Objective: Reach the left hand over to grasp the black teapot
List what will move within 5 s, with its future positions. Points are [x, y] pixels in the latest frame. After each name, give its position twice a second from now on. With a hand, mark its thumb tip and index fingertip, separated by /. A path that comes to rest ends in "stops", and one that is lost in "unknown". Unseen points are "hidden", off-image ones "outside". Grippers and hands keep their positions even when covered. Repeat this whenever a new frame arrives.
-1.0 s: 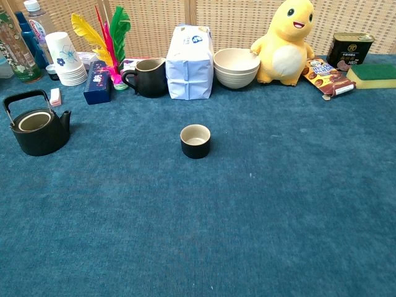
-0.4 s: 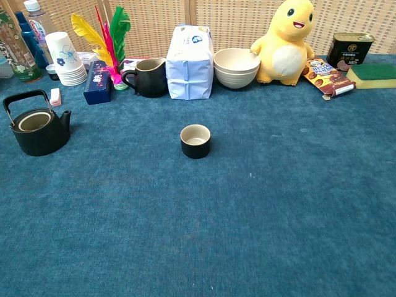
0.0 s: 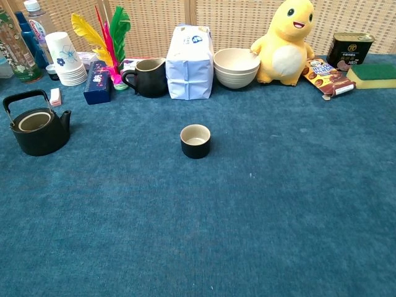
black teapot: [39, 127] [39, 127] [40, 122] [39, 119] [39, 119] [39, 119] [39, 119] [40, 117] [39, 114] [38, 106] [40, 100]
left robot hand: outside [18, 139]/[24, 70] [15, 129]/[21, 62] [6, 112]/[13, 48] [12, 100]/[24, 41] [30, 100]/[44, 48] [39, 103]/[49, 64] [38, 100]/[40, 84] [38, 94]/[37, 88] [39, 84]/[40, 77] [40, 77]/[44, 68]

